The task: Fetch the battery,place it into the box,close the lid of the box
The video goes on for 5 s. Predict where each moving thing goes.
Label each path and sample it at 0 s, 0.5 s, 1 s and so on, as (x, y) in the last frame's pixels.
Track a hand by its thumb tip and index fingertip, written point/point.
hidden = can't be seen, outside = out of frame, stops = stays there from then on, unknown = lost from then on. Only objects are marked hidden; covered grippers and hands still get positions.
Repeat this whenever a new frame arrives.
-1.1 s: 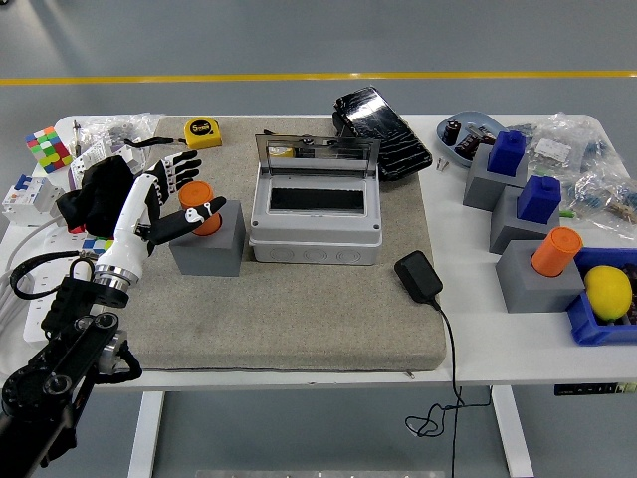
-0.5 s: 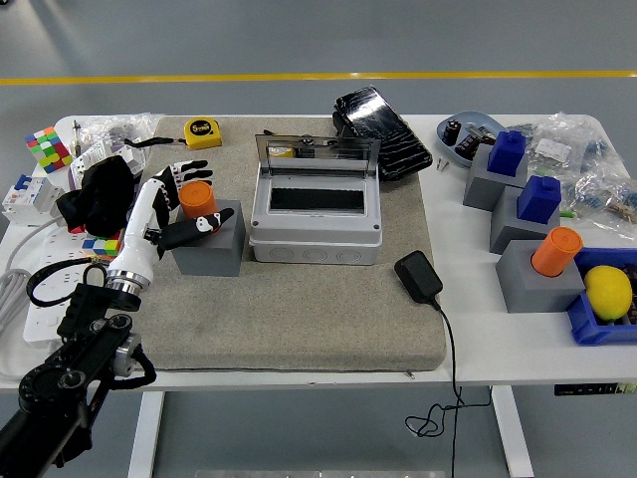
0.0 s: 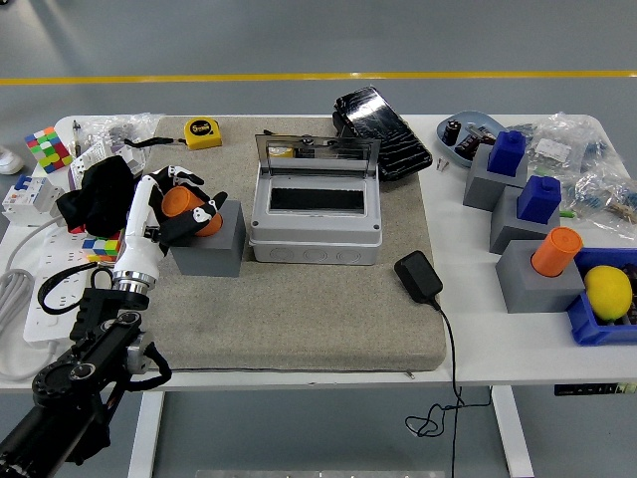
orange cylindrical battery: (192, 211) (190, 210) (230, 190) (317, 186) (322, 183) (315, 193) (314, 199) (312, 200) (312, 200) (313, 203) (316, 204)
transparent hinged box lid: (317, 154) (317, 154) (317, 154) (317, 154) (317, 154) (317, 153) (317, 153) (317, 154) (317, 157) (317, 170) (317, 189)
white and black robot hand: (225, 195)/(203, 182) (216, 176)/(202, 187) (272, 168)/(254, 179) (362, 198)/(349, 186) (351, 201)/(357, 177) (346, 214)/(366, 164) (352, 207)/(375, 136) (363, 186)/(373, 111) (371, 205)/(371, 138) (369, 222)/(368, 160) (368, 252)/(364, 194)
human hand on the left: outside outside outside outside outside outside outside (240, 18)/(237, 25) (225, 49)/(221, 57) (244, 35)/(240, 42) (231, 51)/(227, 59)
human hand on the right: outside outside outside outside outside outside outside outside (322, 46)/(323, 69) (303, 144)/(312, 155) (303, 145)/(311, 164)

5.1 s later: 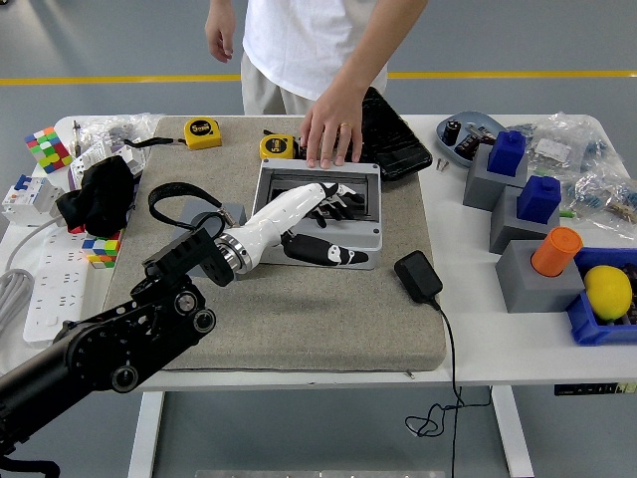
white and black robot hand: (367, 258)/(363, 200) (339, 206)/(340, 142) (182, 135)/(158, 98) (116, 140)/(90, 111) (83, 139)/(52, 110) (74, 141)/(43, 114) (72, 149)/(42, 123) (84, 157)/(56, 132) (96, 163)/(70, 140) (96, 157)/(69, 134) (109, 158)/(85, 134)
human hand on the left: (229, 55)/(225, 63) (222, 52)/(217, 61) (197, 25)/(192, 31) (24, 4)/(15, 11) outside outside outside outside outside outside outside
human hand on the right: (303, 145)/(311, 165) (363, 160)/(395, 187) (347, 138)/(380, 152) (11, 57)/(19, 68) outside outside outside outside outside outside outside

